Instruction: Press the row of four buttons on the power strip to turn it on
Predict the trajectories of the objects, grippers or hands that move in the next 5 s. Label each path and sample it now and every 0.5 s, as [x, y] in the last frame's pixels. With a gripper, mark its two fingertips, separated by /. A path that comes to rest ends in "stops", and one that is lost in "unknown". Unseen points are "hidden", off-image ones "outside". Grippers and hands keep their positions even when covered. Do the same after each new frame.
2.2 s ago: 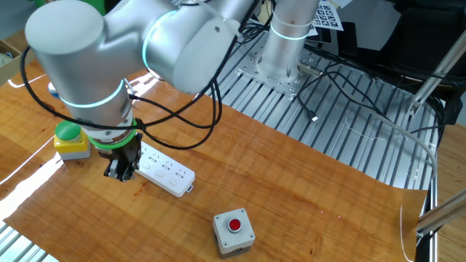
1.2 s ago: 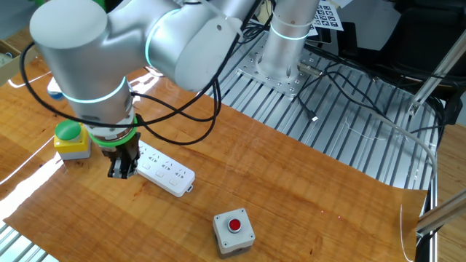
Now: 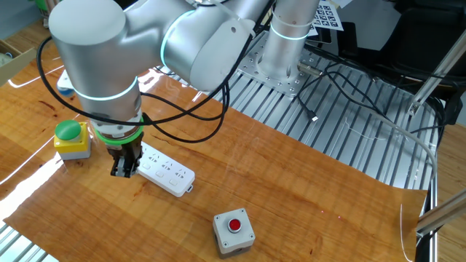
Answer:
gripper: [134, 172]/[134, 172] [134, 172]/[134, 172] [133, 172]/[133, 172] [134, 172]/[134, 172] [128, 171]/[128, 168] [114, 167]/[117, 155] [110, 154]/[113, 148] [112, 150]/[116, 143] [117, 149]/[125, 137] [124, 147]/[132, 136] [133, 145]/[141, 134]

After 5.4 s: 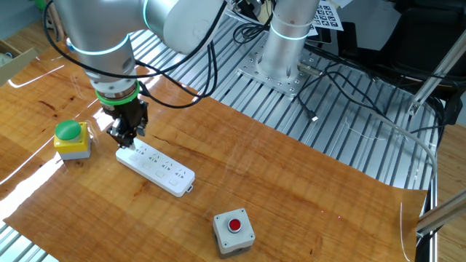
gripper: [133, 147]/[141, 136] [134, 147]/[142, 136] [134, 150]/[142, 138] [135, 151]/[143, 140] [135, 153]/[144, 142] [135, 153]/[144, 143] [135, 154]/[144, 144] [135, 157]/[144, 146] [135, 157]/[148, 142] [135, 158]/[148, 142] [140, 151]/[154, 135]

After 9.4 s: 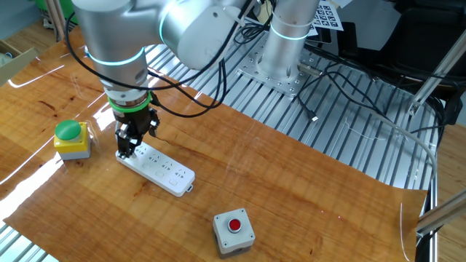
gripper: [135, 156]/[153, 135] [135, 156]/[153, 136] [135, 156]/[154, 135] [135, 159]/[154, 139] [135, 158]/[153, 137] [134, 157]/[156, 129] [135, 158]/[158, 130] [140, 161]/[163, 134] [143, 162]/[166, 135] stops

